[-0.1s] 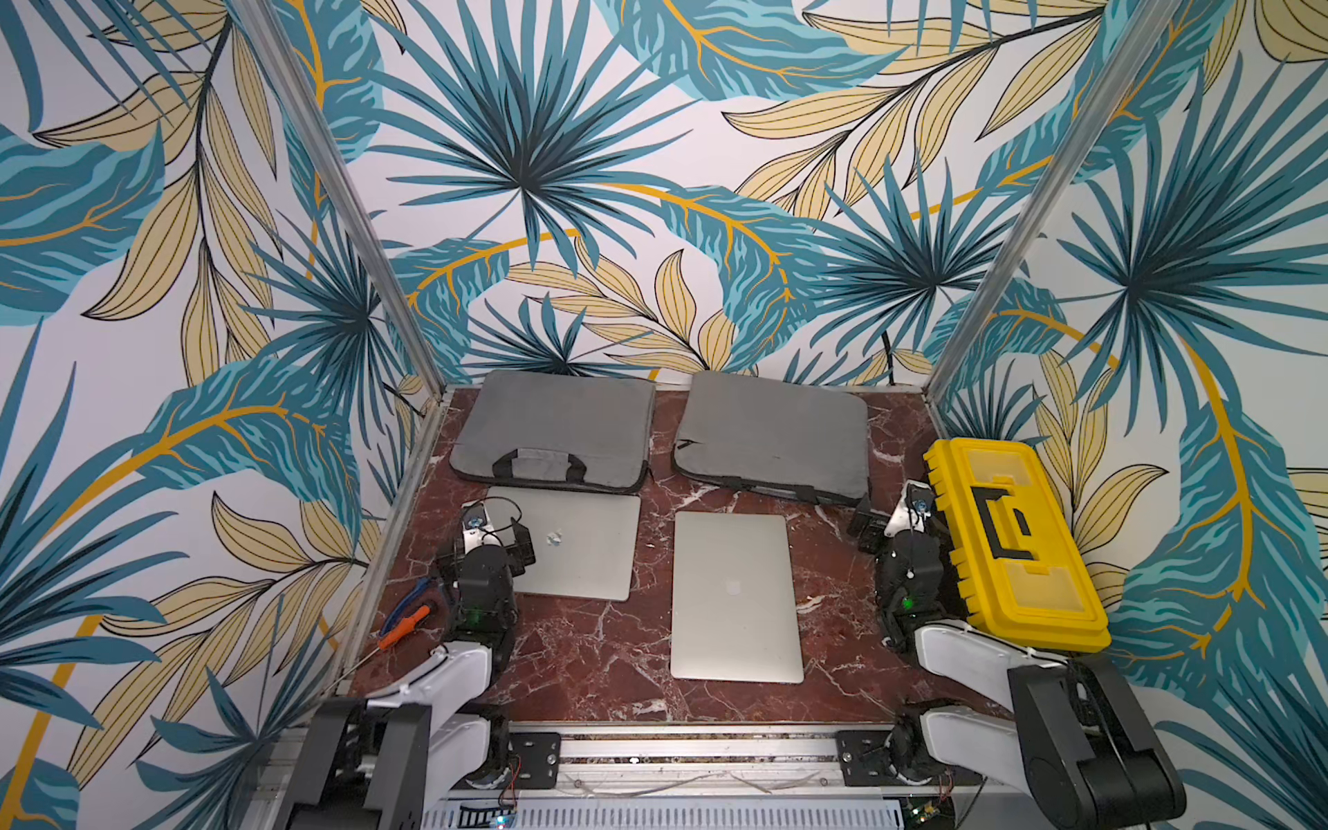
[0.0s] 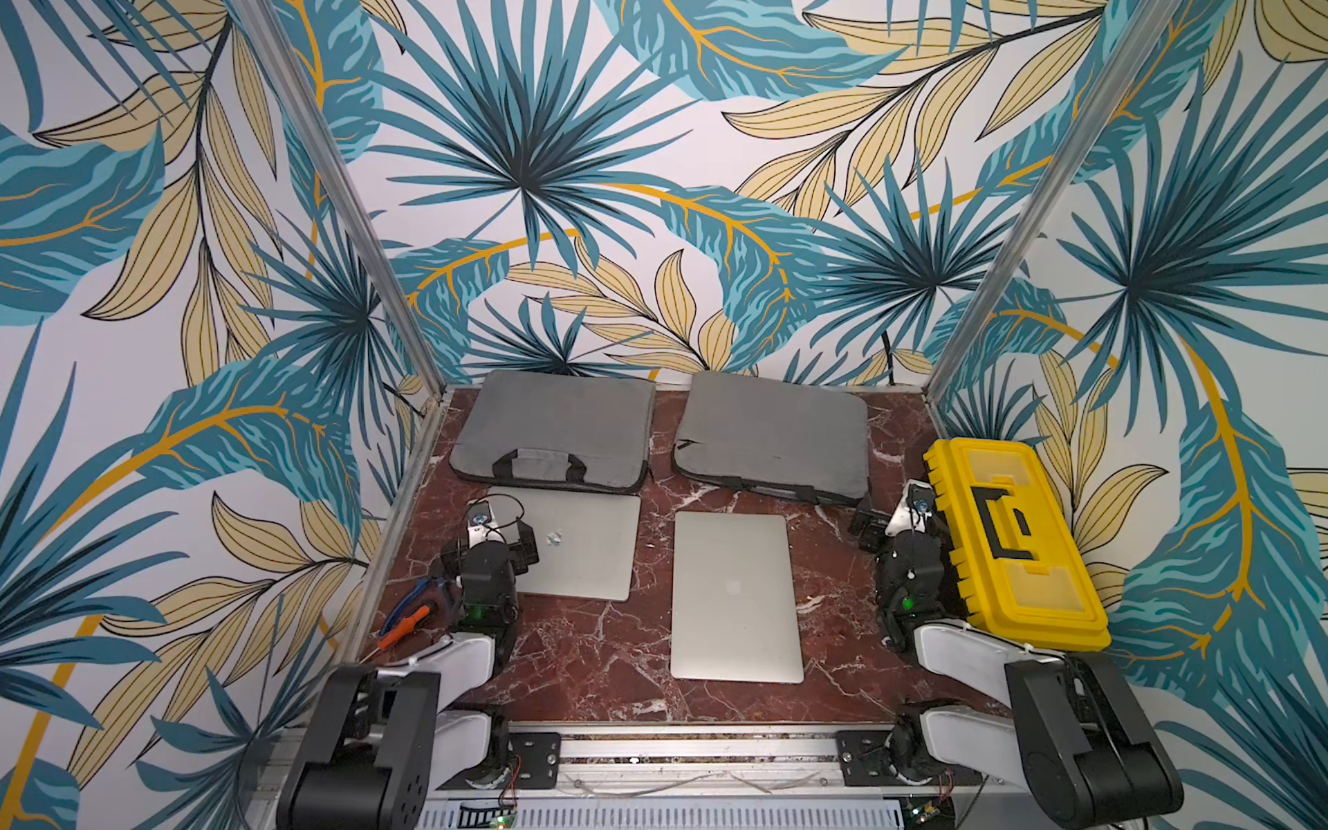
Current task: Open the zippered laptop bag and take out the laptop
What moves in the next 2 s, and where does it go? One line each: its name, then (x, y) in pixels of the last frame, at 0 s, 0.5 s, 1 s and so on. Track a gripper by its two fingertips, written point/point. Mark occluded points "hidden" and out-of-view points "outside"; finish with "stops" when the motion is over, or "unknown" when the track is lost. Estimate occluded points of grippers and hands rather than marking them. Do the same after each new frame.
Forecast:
robot's left gripper: (461, 534)/(516, 521) (487, 501)/(539, 496) stops
robot's right gripper: (869, 494)/(924, 507) (856, 505)/(908, 514) (852, 488)/(903, 494) (845, 488)/(894, 492) (839, 491)/(888, 493)

